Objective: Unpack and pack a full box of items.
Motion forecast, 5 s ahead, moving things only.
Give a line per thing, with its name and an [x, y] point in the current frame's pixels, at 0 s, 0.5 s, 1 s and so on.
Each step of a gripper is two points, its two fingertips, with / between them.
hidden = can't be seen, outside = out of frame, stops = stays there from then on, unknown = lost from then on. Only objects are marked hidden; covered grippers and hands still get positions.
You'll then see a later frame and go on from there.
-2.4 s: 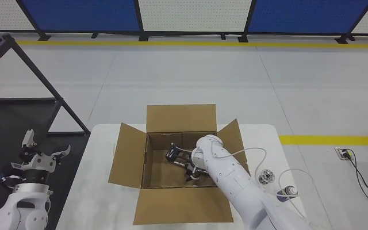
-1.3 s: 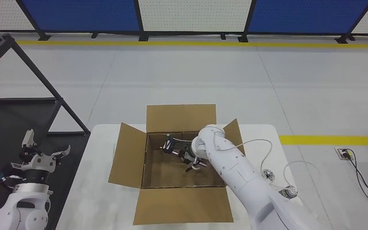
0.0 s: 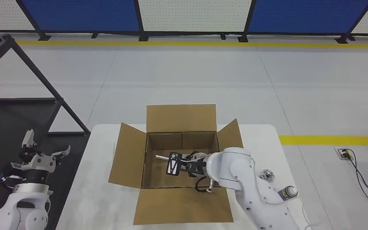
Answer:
metal rod with black band: [182, 162] [175, 163] [221, 155] [262, 166] [275, 181] [277, 191] [267, 203] [256, 207] stops
robot's right gripper: [182, 164]/[182, 161] [172, 164]/[172, 161] [207, 156]/[209, 152] [259, 162]/[261, 159] [271, 184]/[274, 182] [273, 185]/[275, 184] [268, 209]/[270, 207] [251, 209]/[253, 208] [256, 209]/[257, 208] [256, 211]/[261, 208] [253, 210]/[263, 205]

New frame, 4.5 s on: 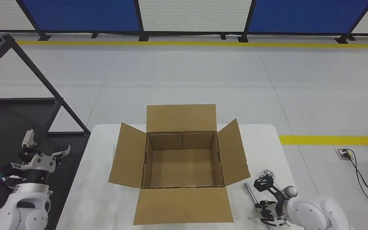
robot's left gripper: [66, 146]/[28, 130] [66, 146]/[28, 130] [66, 146]/[28, 130] [66, 146]/[28, 130] [66, 146]/[28, 130] [78, 154]/[45, 137] [79, 155]/[43, 137] [79, 155]/[43, 137] [77, 156]/[39, 139] stops
robot's right gripper: [256, 211]/[261, 208] [253, 210]/[263, 205] [243, 211]/[270, 188] [237, 204]/[266, 175] [236, 201]/[265, 173] [246, 194]/[277, 166] [256, 227]/[280, 196] [254, 228]/[278, 197] [247, 220]/[268, 196] [253, 214]/[263, 204] [254, 211]/[261, 205]

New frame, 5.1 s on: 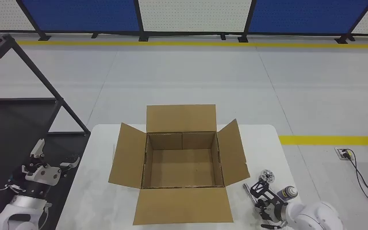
metal rod with black band: [258, 207] [269, 201] [283, 192] [283, 189] [249, 164] [224, 148] [210, 140] [195, 132] [184, 149] [180, 156] [184, 160]
robot's right gripper: [255, 210]/[260, 206] [266, 201]/[266, 201] [283, 189]/[284, 189] [281, 188]/[282, 187] [249, 162]/[249, 161] [205, 146]/[206, 145] [204, 145]/[205, 144] [192, 131]/[193, 131] [178, 146]/[179, 145] [177, 153]/[177, 152] [179, 159]/[180, 158]

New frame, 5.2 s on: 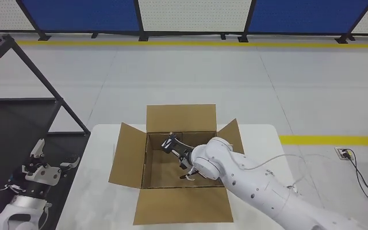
metal rod with black band: [186, 162] [189, 165] [189, 168] stops
robot's right gripper: [181, 159]/[181, 158] [184, 164]/[184, 163] [180, 166]/[180, 165] [182, 169]/[182, 167] [175, 178]/[187, 151] [167, 165]/[178, 137] [169, 177]/[184, 140] [173, 179]/[190, 140] [183, 179]/[201, 133] [266, 193]/[290, 146] [298, 208]/[323, 176]

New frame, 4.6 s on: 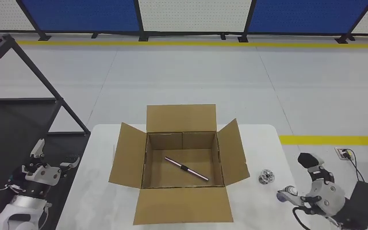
blue spray can: [287, 194] [287, 194] [287, 194] [287, 194] [287, 194] [287, 194] [289, 191] [293, 185] [283, 178] [253, 169] [224, 159]
robot's right gripper: [278, 196]/[303, 152] [298, 208]/[325, 179] [297, 208]/[324, 180] [287, 209]/[316, 186] [280, 205]/[306, 186] [277, 202]/[302, 185] [284, 191]/[291, 186] [290, 183]/[298, 176] [286, 180]/[294, 172] [260, 167]/[269, 156] [214, 162]/[221, 150]

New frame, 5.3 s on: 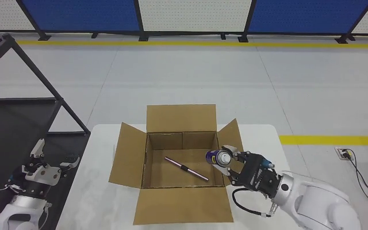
blue spray can: [218, 158] [210, 156] [185, 153] [183, 153] stops
robot's right gripper: [213, 162]/[219, 150] [204, 161]/[211, 149] [178, 157]/[184, 147] [174, 155]/[180, 146] [174, 152]/[181, 144] [176, 146]/[183, 141] [177, 150]/[184, 145] [170, 154]/[186, 142] [164, 155]/[189, 134] [175, 158]/[204, 132] [221, 157]/[263, 140]

